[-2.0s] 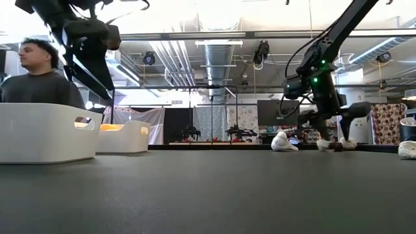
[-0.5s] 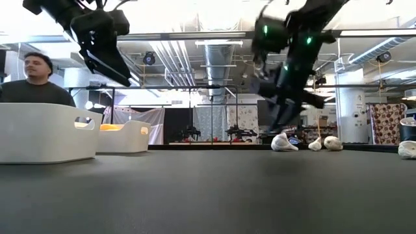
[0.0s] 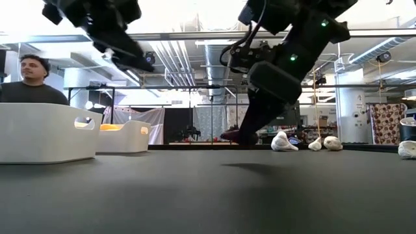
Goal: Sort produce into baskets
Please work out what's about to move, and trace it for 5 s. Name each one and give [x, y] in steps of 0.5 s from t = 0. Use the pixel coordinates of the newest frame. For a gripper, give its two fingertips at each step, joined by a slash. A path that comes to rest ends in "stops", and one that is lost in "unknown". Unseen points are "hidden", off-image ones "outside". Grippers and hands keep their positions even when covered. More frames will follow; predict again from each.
purple shallot: [236, 136] [221, 153] [221, 153] [221, 146] [190, 107] [140, 64] hidden hidden hidden hidden hidden
white garlic bulb: [408, 150] [408, 150] [408, 150] [408, 150] [408, 150] [408, 150] [408, 150] [408, 150] [399, 149] [389, 147] [352, 148]
left gripper: [153, 71]/[143, 56] [194, 111]/[197, 96] [206, 136]/[219, 130] [217, 145]/[233, 145] [192, 108]/[204, 108] [131, 74]/[142, 74] [94, 93]/[102, 92] [57, 112]/[63, 110] [81, 84]/[86, 76] [120, 44]/[125, 30] [144, 45]/[150, 30]
right gripper: [237, 141]/[248, 144] [272, 125]/[280, 127] [296, 73]/[299, 68] [309, 44]/[309, 35] [305, 52]/[303, 45] [313, 71]/[313, 65] [340, 99]/[348, 94] [368, 126]/[383, 122] [374, 140]/[388, 134] [376, 150]/[385, 142] [356, 136]/[361, 126]

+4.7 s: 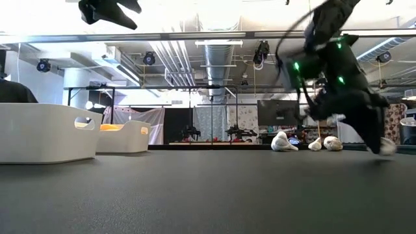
white garlic bulb: [384, 147] [330, 148] [277, 150] [223, 151] [223, 151] [224, 151] [175, 135] hidden hidden hidden hidden
left gripper: [136, 29]/[140, 12] [150, 56]/[156, 42] [164, 83]/[172, 71] [179, 110]/[187, 101] [212, 133]/[225, 131] [221, 146]/[241, 152] [174, 135]/[187, 142] outside outside outside [57, 30]/[51, 25]
right gripper: [376, 154]/[384, 146] [342, 124]/[346, 114] [307, 94]/[309, 81] [272, 64]/[272, 49] [310, 51]/[313, 34] [317, 53]/[319, 34] [317, 53]/[319, 34] [312, 54]/[311, 50] [331, 63]/[332, 60] [351, 73]/[354, 70] [370, 82]/[375, 81]

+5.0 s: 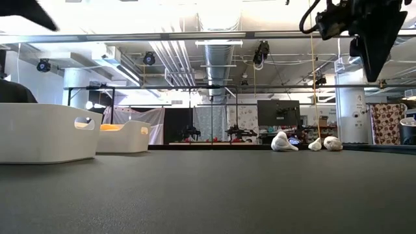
round beige garlic bulb: hidden hidden hidden hidden hidden hidden hidden [411, 146] [366, 147] [292, 148] [218, 149]
left gripper: [57, 30]/[51, 25] [75, 26]/[75, 23] [76, 25]/[78, 23] [75, 25]/[78, 23] [75, 25]/[78, 23] [73, 28]/[77, 24] [72, 27]/[76, 25] [69, 29]/[75, 13] [64, 34]/[68, 10] [57, 40]/[59, 15] [50, 45]/[49, 19]
right gripper: [370, 82]/[375, 81] [368, 81]/[373, 81] [378, 91]/[382, 89] [394, 105]/[398, 104] [411, 121]/[415, 120] [415, 126]/[415, 123] [415, 150]/[415, 147] [415, 153]/[415, 149] [367, 146]/[372, 144] [288, 138]/[299, 140] [209, 130]/[226, 135]

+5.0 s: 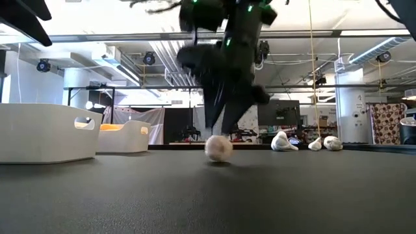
round beige garlic bulb: [218, 149] [209, 149] [200, 149] [196, 149] stops
large white garlic bulb: [283, 142] [283, 142] [283, 142] [285, 142] [245, 136] [217, 131] [213, 134] [214, 139] [215, 144] stops
small garlic bulb: [315, 145] [315, 145] [315, 145] [315, 145] [315, 145] [315, 145] [304, 145] [289, 145] [277, 144] [272, 142] [267, 141]
left gripper: [50, 45]/[49, 19] [67, 50]/[74, 28] [83, 54]/[98, 36] [91, 55]/[110, 38] [89, 56]/[108, 39] [88, 56]/[107, 40] [94, 56]/[113, 40] [102, 57]/[121, 41] [107, 57]/[127, 42] [105, 58]/[122, 44] [102, 59]/[118, 47]
right gripper: [209, 130]/[226, 135] [233, 135]/[250, 136] [257, 140]/[275, 137] [273, 145]/[289, 140] [234, 136]/[251, 132] [204, 129]/[225, 126] [232, 134]/[252, 132] [273, 142]/[291, 139] [303, 148]/[319, 145] [287, 147]/[301, 144] [271, 145]/[283, 142]

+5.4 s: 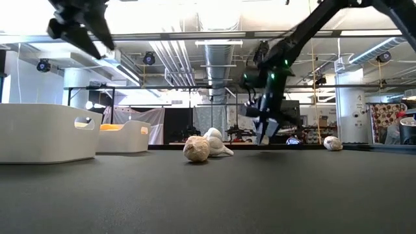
small garlic bulb: [263, 140] [245, 127] [246, 141] [246, 150] stops
mottled garlic bulb: [333, 144] [333, 144] [333, 144] [333, 144] [333, 144] [325, 139] [307, 126] [274, 128] [251, 139] [253, 145] [251, 145]
left gripper: [100, 59]/[114, 49] [97, 61]/[104, 43] [128, 51]/[135, 29] [157, 48]/[165, 26] [186, 53]/[197, 33] [205, 48]/[213, 27] [203, 31]/[202, 8] outside outside outside outside
right gripper: [259, 144]/[269, 141] [239, 129]/[252, 128] [233, 127]/[246, 128] [257, 123]/[273, 123] [302, 132]/[319, 128] [313, 139]/[328, 134] [297, 128]/[311, 124] [265, 131]/[280, 127] [248, 131]/[267, 129] [300, 127]/[316, 124] [397, 143]/[399, 137]

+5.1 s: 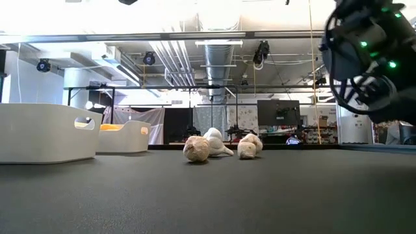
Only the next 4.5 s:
small pointed garlic bulb: hidden hidden [396, 131] [250, 138] [239, 151] stops
left gripper: outside outside outside outside outside [167, 2]/[164, 0] [167, 2]/[163, 0] [166, 3]/[162, 0] [156, 0]/[153, 0] [140, 0]/[138, 0]
right gripper: [415, 146]/[415, 140] [415, 156]/[415, 151] [382, 138]/[404, 133] [241, 144]/[258, 142] [262, 96]/[282, 93] [302, 23]/[320, 14] outside outside outside [308, 114]/[328, 116]

